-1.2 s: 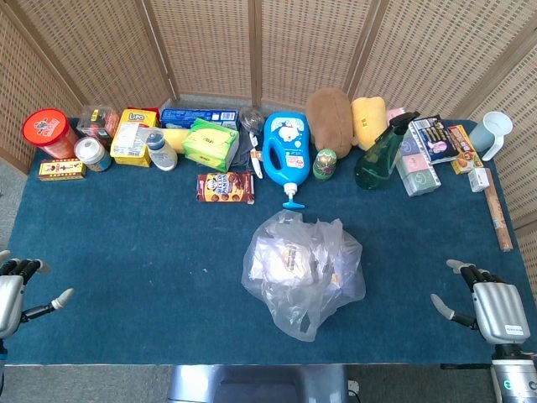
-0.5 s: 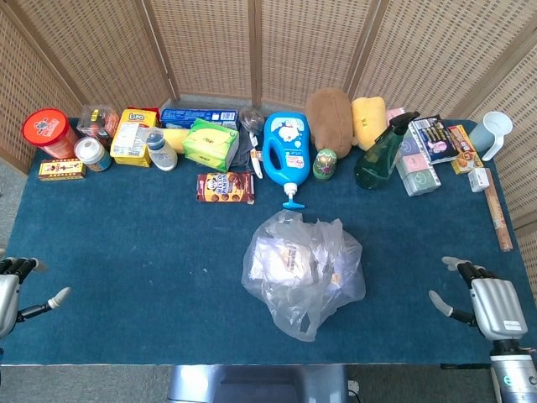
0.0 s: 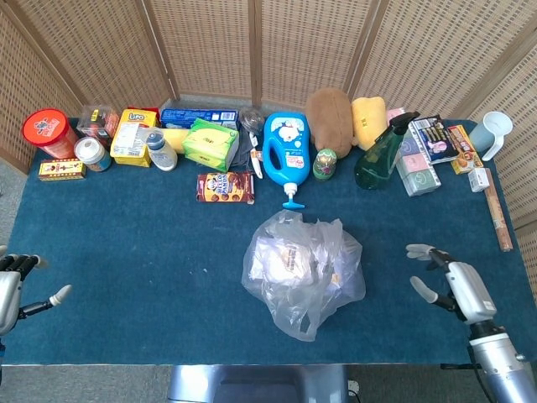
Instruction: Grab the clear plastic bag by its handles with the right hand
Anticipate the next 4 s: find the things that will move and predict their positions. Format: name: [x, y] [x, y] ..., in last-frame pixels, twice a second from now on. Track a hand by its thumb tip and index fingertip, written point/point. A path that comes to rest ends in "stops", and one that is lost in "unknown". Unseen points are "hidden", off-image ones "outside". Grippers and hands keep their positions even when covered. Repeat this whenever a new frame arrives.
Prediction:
clear plastic bag with items: [303, 271] [303, 271] [303, 271] [301, 271] [300, 269] [300, 267] [302, 265] [310, 255] [320, 245]
right robot hand: [413, 279]/[408, 254] [374, 283]/[363, 256] [341, 285]/[331, 258] [317, 279]/[311, 260] [316, 252]/[302, 245] [329, 218]/[295, 226] [333, 204]/[295, 219] [345, 177]/[321, 193] [356, 155]/[344, 171]

